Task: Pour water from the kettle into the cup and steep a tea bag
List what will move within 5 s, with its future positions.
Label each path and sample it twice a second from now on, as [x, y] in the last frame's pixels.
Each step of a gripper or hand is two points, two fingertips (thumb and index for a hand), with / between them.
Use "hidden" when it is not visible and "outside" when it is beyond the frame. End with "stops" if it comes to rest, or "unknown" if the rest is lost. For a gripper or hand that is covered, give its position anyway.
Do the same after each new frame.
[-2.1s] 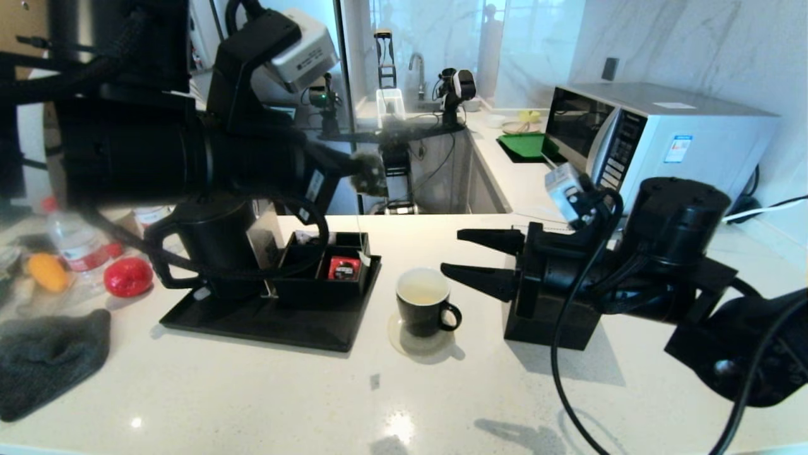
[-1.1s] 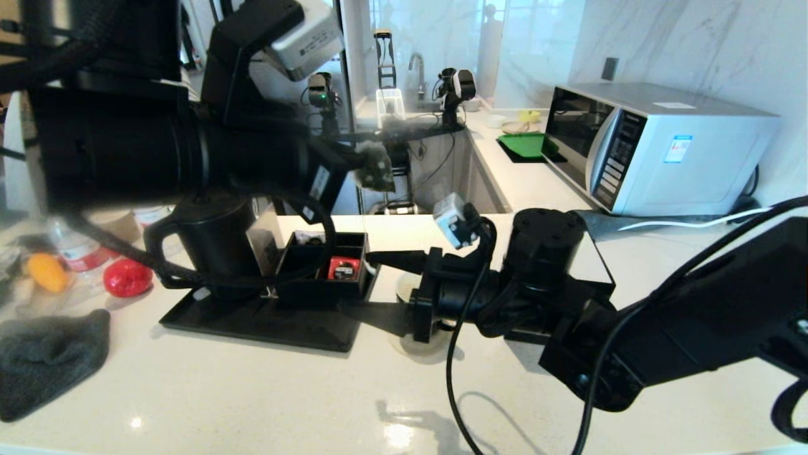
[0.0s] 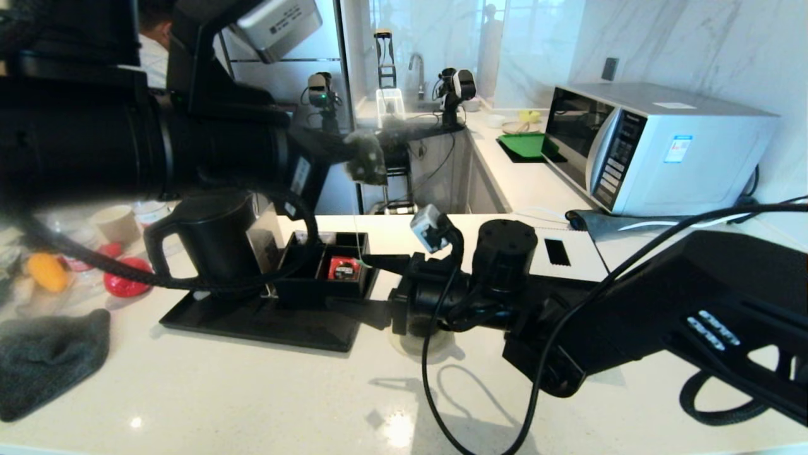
tea bag: [365, 159] [364, 159] [365, 160] [368, 161] [369, 162] [369, 162] [365, 167] [366, 185] [368, 207] [366, 237] [363, 268]
robot's left gripper: [350, 147]/[352, 148] [348, 147]/[350, 149] [349, 148]/[351, 149] [352, 149]/[353, 151] [353, 151]/[355, 152] [354, 151]/[355, 152] [351, 156]/[352, 158] [349, 160]/[351, 161] [354, 184]/[356, 186] [344, 228]/[345, 229] [348, 237]/[350, 238]
robot's right gripper: [324, 297]/[362, 257] [326, 269]/[364, 235] [327, 268]/[365, 234] [328, 270]/[366, 235] [340, 264]/[360, 246] [350, 253]/[351, 253] [359, 243]/[360, 242] [381, 212]/[381, 212] [385, 194]/[386, 193] [387, 185]/[388, 185] [388, 179]/[388, 178]

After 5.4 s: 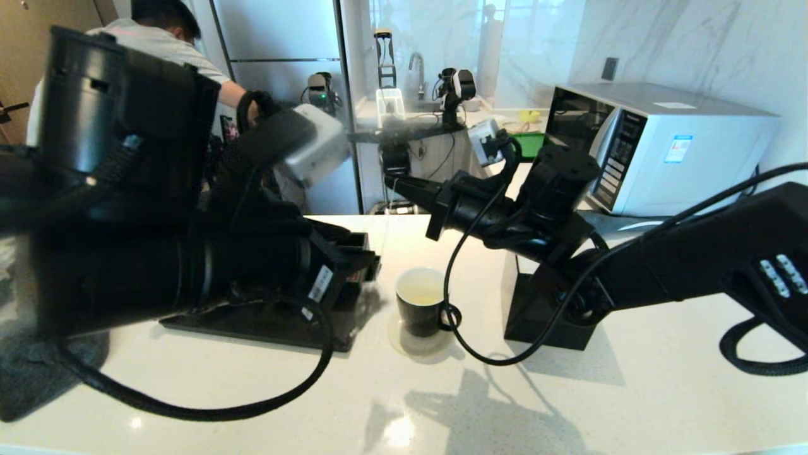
tea bag: [361, 293] [393, 267] [425, 241] [425, 240] [402, 256] [385, 270] [437, 248] [441, 240] [423, 257] [451, 244] [399, 261]
person's right hand: outside outside [271, 129]/[282, 125] [272, 133]/[282, 130] [273, 141]/[284, 139] [274, 148]/[285, 147] stops
robot's left gripper: [345, 233]/[369, 252] [320, 222]/[372, 260] [249, 216]/[313, 247] [201, 222]/[276, 239] [195, 251]/[248, 262] [214, 266]/[216, 266] [127, 275]/[130, 274] [16, 343]/[19, 342] outside [12, 415]/[15, 414] [24, 443]/[27, 442]
robot's right gripper: [388, 175]/[389, 175] [390, 171]/[391, 170] [396, 168]/[396, 168] [403, 163]/[403, 162] [408, 160]/[409, 160] [415, 157]/[416, 157] stops

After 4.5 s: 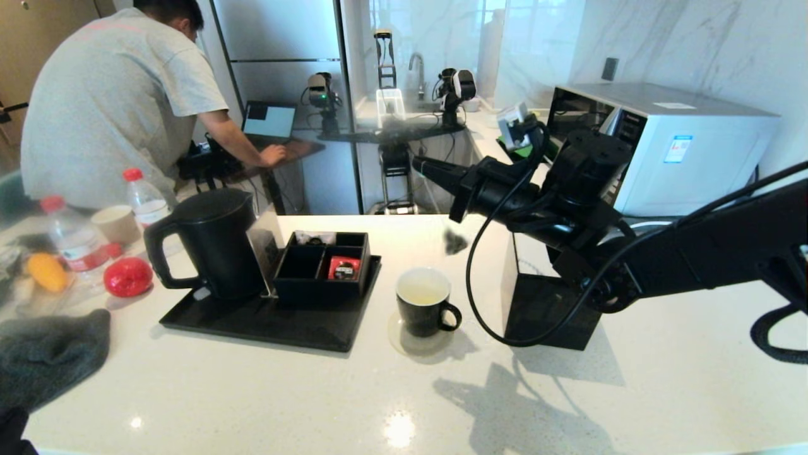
tea bag: [454, 241] [411, 255] [412, 253] [375, 267] [370, 265] [445, 244] [386, 273] [390, 288] [417, 286] [459, 250] [449, 245]
person's right hand: [275, 149]/[287, 148] [275, 149]/[287, 148] [275, 149]/[287, 148] [275, 149]/[287, 148] [275, 149]/[287, 148] [275, 149]/[287, 148] [276, 149]/[289, 148] [278, 147]/[292, 147] [279, 156]/[288, 163] [274, 179]/[282, 185] [257, 176]/[269, 179]
robot's left gripper: [15, 416]/[18, 415] [25, 444]/[28, 444] outside outside outside outside outside outside stops
robot's right gripper: [417, 159]/[417, 158] [417, 161]/[418, 161] [418, 157]/[419, 157] [418, 157]/[419, 157] [418, 160]/[419, 160] [417, 162]/[418, 162] [418, 161]/[419, 161] [425, 183]/[426, 182] [427, 180]/[428, 179] [451, 167]/[452, 167] [460, 170]/[461, 170]

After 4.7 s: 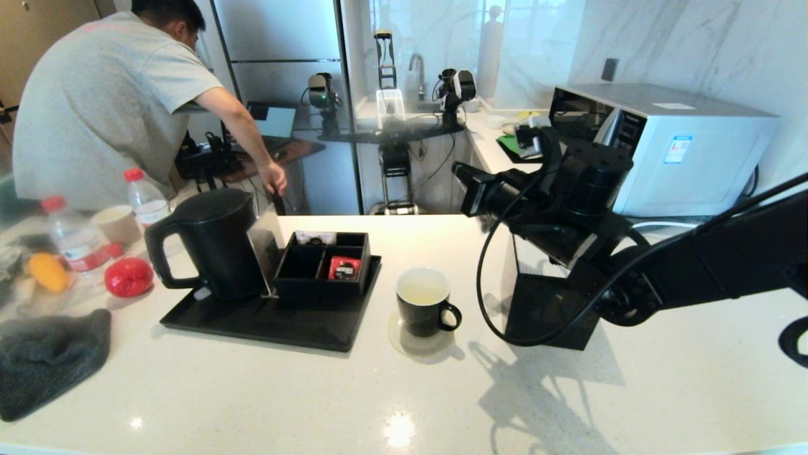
tea bag: [490, 224] [420, 262] [431, 260] [437, 261] [431, 269] [425, 281] [422, 295] [422, 296] [422, 294] [423, 291] [418, 297]
person's right hand: [270, 191]/[282, 195] [248, 165]/[259, 167] [251, 171]/[263, 171] stops
robot's right gripper: [458, 166]/[459, 166] [460, 172]/[461, 172] [441, 180]/[442, 180] [442, 171]/[443, 171] [435, 173]/[436, 173] [422, 208]/[423, 207] [418, 235]/[419, 235] [418, 245]/[419, 244] [421, 199]/[422, 199] [420, 203]/[421, 203] [411, 227]/[412, 227]

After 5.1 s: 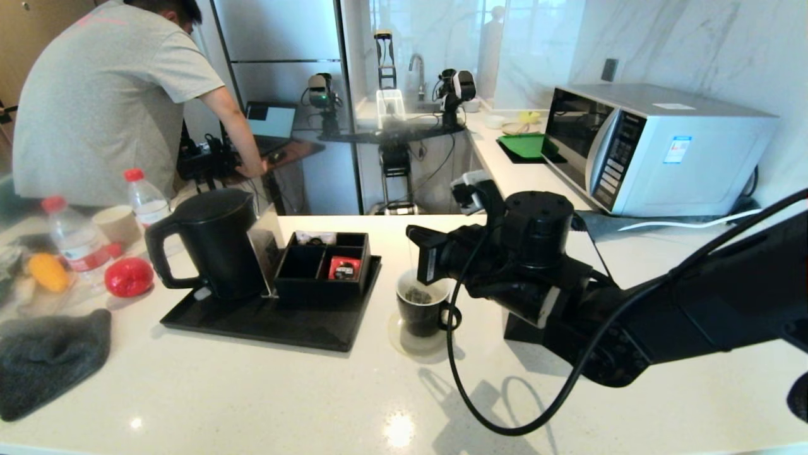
tea bag: [418, 298] [420, 302] [423, 286] [424, 277] [419, 294] [420, 299] [420, 299] [423, 292] [428, 287] [444, 283] [443, 281]
robot's right gripper: [410, 230]/[411, 229] [410, 246]/[411, 246] [420, 192]/[421, 192] [422, 188]/[423, 188] [418, 224]/[419, 223] [418, 242]/[419, 242] [419, 233]/[420, 233] [428, 205]/[429, 205] [437, 194]/[438, 193] [455, 196]/[456, 195] [459, 195]/[461, 195]

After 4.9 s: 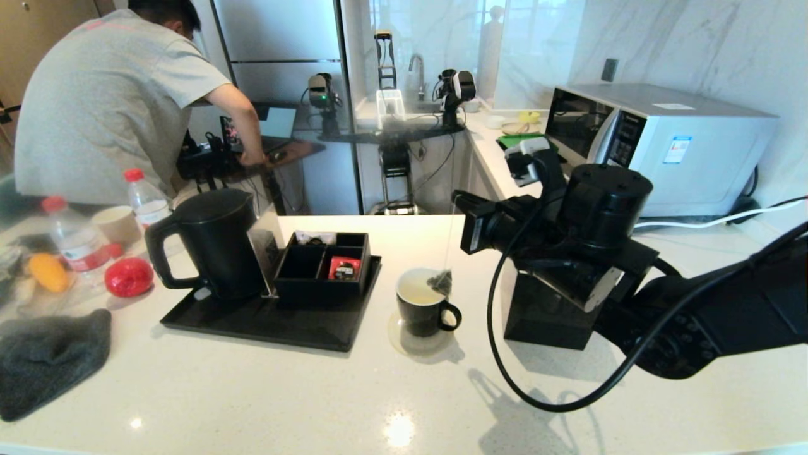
tea bag: [441, 283] [455, 267] [469, 251] [496, 237] [534, 230] [569, 224] [569, 231] [560, 240] [534, 252] [554, 255] [553, 245]
person's right hand: [254, 163]/[268, 166] [264, 157]/[277, 158] [274, 151]/[287, 150] stops
robot's right gripper: [459, 196]/[460, 195] [465, 188]/[467, 188] [484, 157]/[486, 157] [510, 138]/[512, 137] [552, 119]/[554, 119] [595, 130]/[596, 130] [597, 149]/[599, 149] [594, 145]/[595, 145] [575, 147]/[577, 147] [576, 157]/[578, 157] [585, 138]/[586, 138]

